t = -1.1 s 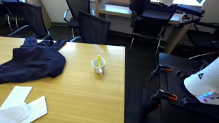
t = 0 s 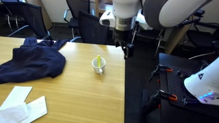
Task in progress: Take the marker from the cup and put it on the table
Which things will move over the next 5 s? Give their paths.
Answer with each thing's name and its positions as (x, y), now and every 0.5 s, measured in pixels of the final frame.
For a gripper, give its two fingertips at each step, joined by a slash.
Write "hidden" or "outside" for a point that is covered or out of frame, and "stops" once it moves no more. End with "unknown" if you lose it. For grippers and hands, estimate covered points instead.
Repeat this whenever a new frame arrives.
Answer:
yellow marker: (99, 63) (99, 63) (99, 63) (99, 63) (99, 63) (99, 63) (99, 63) (98, 63) (98, 58) (106, 47) (106, 49)
gripper: (117, 46)/(125, 57) (104, 53)/(115, 61) (98, 55)/(111, 59) (98, 56)/(112, 59) (98, 61)/(107, 60) (97, 62)/(104, 61) (96, 62)/(102, 62) (96, 62)/(99, 62) (96, 56)/(98, 55) (104, 45)/(106, 45) (108, 49)/(110, 48)

